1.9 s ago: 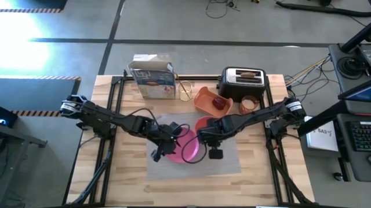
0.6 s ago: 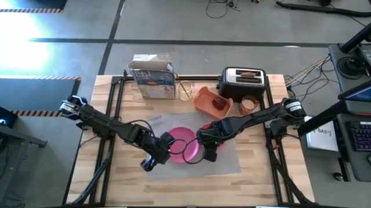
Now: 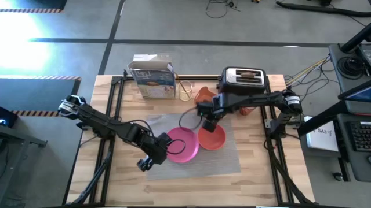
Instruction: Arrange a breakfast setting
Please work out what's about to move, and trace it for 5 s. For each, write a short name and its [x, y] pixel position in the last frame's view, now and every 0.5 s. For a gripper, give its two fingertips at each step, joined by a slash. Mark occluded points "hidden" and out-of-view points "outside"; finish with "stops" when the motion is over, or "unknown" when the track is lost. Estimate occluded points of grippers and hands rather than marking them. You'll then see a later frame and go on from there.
orange basket: [213, 103] [213, 103] [213, 103] [213, 103] [214, 103] [213, 102] [213, 108] [221, 123] [232, 143] [244, 164] [257, 184]
robot's left gripper: [166, 158]/[161, 163] [161, 153]/[156, 158] [158, 151]/[153, 156] [158, 149]/[154, 155] [158, 149]/[154, 154] [159, 148]/[154, 154] [161, 147]/[157, 153] [163, 147]/[159, 153] [165, 147]/[161, 153] stops
robot's right gripper: [211, 118]/[213, 115] [210, 115]/[212, 112] [210, 116]/[212, 113] [210, 114]/[211, 113] [211, 114]/[211, 114] [211, 113]/[211, 113] [213, 120]/[213, 120] [219, 137]/[219, 137] [231, 154]/[231, 154] [243, 175]/[243, 175] [246, 194]/[246, 194]

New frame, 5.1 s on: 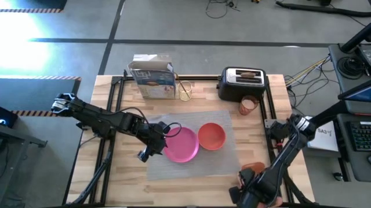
robot's left gripper: [167, 147]/[163, 154] [167, 147]/[163, 153] [168, 146]/[163, 152] [168, 146]/[163, 152] [167, 146]/[163, 152] [165, 137]/[161, 143] [160, 140]/[156, 144] [161, 133]/[158, 139] [157, 109]/[157, 116] [142, 88]/[147, 93] [137, 88]/[143, 91]
robot's right gripper: [249, 196]/[249, 196] [249, 198]/[249, 198] [250, 194]/[251, 194] [249, 191]/[253, 190] [246, 183]/[251, 182] [226, 157]/[230, 154] [218, 131]/[221, 128] [218, 127]/[221, 124] [217, 113]/[219, 110] [215, 106]/[218, 102] [198, 107]/[200, 103]

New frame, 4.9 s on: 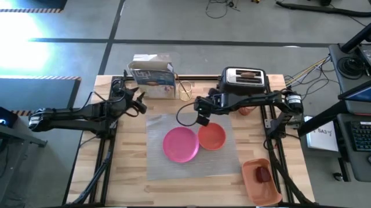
robot's left gripper: [139, 88]/[144, 91] [135, 89]/[140, 92] [135, 89]/[140, 92] [136, 90]/[141, 92] [136, 90]/[141, 92] [138, 91]/[143, 93] [125, 89]/[131, 91] [118, 87]/[122, 87] [124, 84]/[124, 84] [122, 79]/[122, 79] [124, 76]/[124, 76]
robot's right gripper: [201, 108]/[202, 105] [185, 105]/[185, 101] [183, 100]/[184, 96] [184, 100]/[184, 96] [184, 99]/[185, 95] [184, 99]/[185, 95] [184, 96]/[185, 92] [188, 82]/[190, 78] [185, 81]/[187, 77] [189, 74]/[191, 71] [187, 79]/[189, 74]

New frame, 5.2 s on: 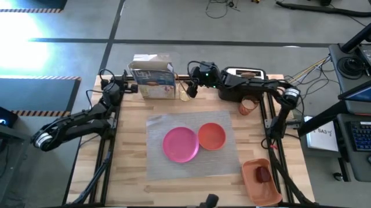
robot's right gripper: [183, 81]/[187, 74] [180, 81]/[184, 74] [179, 81]/[183, 74] [178, 81]/[181, 72] [177, 80]/[181, 72] [174, 82]/[177, 74] [177, 83]/[180, 75] [172, 85]/[175, 77] [164, 87]/[166, 80] [162, 87]/[164, 79] [161, 86]/[162, 81]

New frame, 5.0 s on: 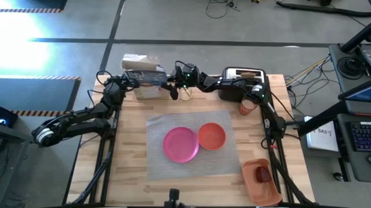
cereal box: [147, 77] [147, 78] [151, 78] [154, 78] [164, 81] [176, 90] [190, 96] [183, 101] [167, 94] [158, 94] [152, 94]
gold wire utensil holder: [185, 91] [185, 91] [189, 90] [192, 90] [192, 90] hidden [194, 88] [194, 88] hidden hidden [194, 88]
robot's left gripper: [127, 73]/[127, 73] [127, 73]/[127, 73] [126, 70]/[126, 70] [127, 70]/[127, 70] [127, 70]/[127, 70] [128, 72]/[128, 72] [129, 72]/[129, 72] [138, 79]/[138, 79] [146, 85]/[146, 85] [141, 89]/[141, 89] [142, 88]/[142, 88]
robot's right gripper: [161, 86]/[162, 81] [162, 84]/[162, 83] [167, 80]/[167, 80] [169, 77]/[169, 77] [180, 75]/[180, 75] [187, 83]/[187, 83] [199, 92]/[199, 92] [195, 98]/[195, 98] [174, 91]/[174, 91] [165, 88]/[165, 88] [160, 95]/[160, 95]

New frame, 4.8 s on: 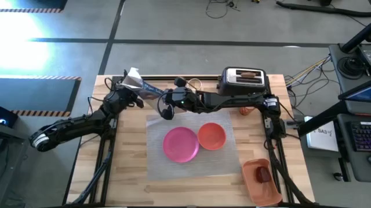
robot's left gripper: [141, 88]/[141, 88] [142, 88]/[142, 88] [144, 89]/[144, 89] [145, 89]/[145, 89] [145, 89]/[145, 89] [145, 89]/[145, 89] [136, 83]/[136, 83] [143, 84]/[143, 84] [150, 83]/[150, 83] stops
robot's right gripper: [161, 93]/[161, 92] [159, 101]/[159, 101] [168, 108]/[168, 108] [171, 111]/[171, 111] [171, 113]/[173, 107] [179, 115]/[182, 108] [179, 117]/[183, 110] [176, 120]/[179, 113] [174, 118]/[178, 111] [176, 117]/[180, 111] [174, 123]/[178, 115]

